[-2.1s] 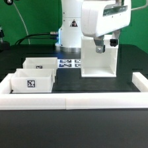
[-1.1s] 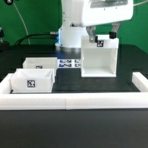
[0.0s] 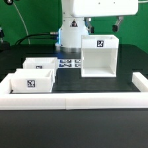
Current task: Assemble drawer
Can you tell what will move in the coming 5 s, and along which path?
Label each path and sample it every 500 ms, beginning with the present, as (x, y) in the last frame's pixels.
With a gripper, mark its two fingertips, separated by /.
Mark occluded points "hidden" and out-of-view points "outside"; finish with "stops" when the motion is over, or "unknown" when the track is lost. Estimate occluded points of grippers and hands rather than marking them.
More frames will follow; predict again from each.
white drawer housing: (100, 56) (100, 56) (100, 56) (100, 56) (99, 56) (98, 56) (98, 57) (100, 62) (107, 69) (116, 72) (116, 71)
gripper: (93, 32)/(113, 31) (98, 33)/(118, 32) (99, 37)/(119, 36) (103, 43)/(123, 41) (108, 43)/(120, 42) (113, 43)/(114, 43) (113, 43)/(114, 43) (116, 47)/(117, 47) (124, 53)/(126, 53) (135, 56)/(137, 56) (136, 55)/(138, 55)

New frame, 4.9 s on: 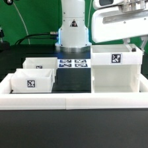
white drawer housing: (116, 72) (114, 70) (113, 69) (117, 69) (121, 69) (124, 69) (126, 69) (128, 71) (128, 72) stops
gripper: (136, 55)/(138, 55) (138, 54)/(139, 54) (133, 54)/(135, 54) (132, 54)/(133, 54) (131, 54)/(133, 54) (130, 56)/(130, 56) (133, 56)/(134, 56) (138, 59)/(139, 59) (138, 60)/(139, 60) (135, 59)/(144, 60) (131, 52)/(144, 52)

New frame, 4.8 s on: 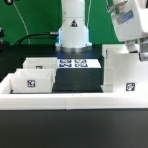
gripper: (135, 58)/(145, 59) (126, 42)/(141, 39) (123, 44)/(145, 41) (111, 45)/(139, 41) (100, 45)/(128, 41) (57, 51)/(84, 48) (49, 55)/(75, 52) (45, 63)/(70, 60) (37, 69)/(60, 67) (37, 71)/(61, 69) (37, 79)/(60, 79)

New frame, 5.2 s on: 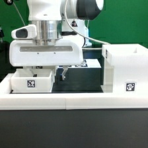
white drawer tray with knob: (33, 80) (32, 80) (31, 80) (30, 80) (34, 74) (41, 73) (48, 75) (54, 78) (56, 79) (60, 80) (67, 81)
gripper: (36, 81)/(59, 80) (40, 81)/(59, 81) (49, 81)/(50, 81) (49, 81)/(50, 81) (52, 77)/(54, 77) (55, 71)/(56, 71) (59, 73)/(61, 73) (62, 75)/(63, 75) (59, 75)/(60, 75) (57, 75)/(58, 75) (65, 76)/(65, 75)

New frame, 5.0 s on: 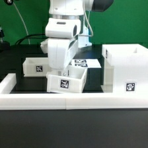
white drawer tray with knob: (67, 81) (75, 82) (81, 83) (80, 83) (79, 83) (86, 85) (85, 85) (84, 85) (83, 85) (84, 84) (85, 83)
gripper: (65, 76)/(65, 75) (70, 77)/(70, 76) (73, 78)/(73, 77) (73, 78)/(73, 78) (72, 78)/(72, 78) (77, 79)/(77, 79) (76, 79)/(76, 79) (76, 79)/(75, 79) (75, 78)/(75, 77) (75, 78)/(75, 78) (77, 80)/(77, 80)

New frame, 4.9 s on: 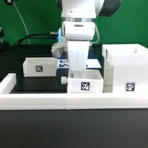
white drawer tray with knob: (85, 83) (86, 83) (92, 84) (93, 84) (92, 84) (92, 84) (82, 84) (80, 85) (79, 85) (83, 85) (85, 85)
gripper: (76, 80)/(76, 80) (78, 81)/(78, 81) (82, 81)/(82, 80) (83, 81)/(83, 80) (82, 81)/(82, 80) (86, 81)/(86, 80) (75, 81)/(75, 80) (71, 81)/(71, 80) (71, 81)/(71, 80) (75, 81)/(75, 80) (76, 80)/(76, 80)

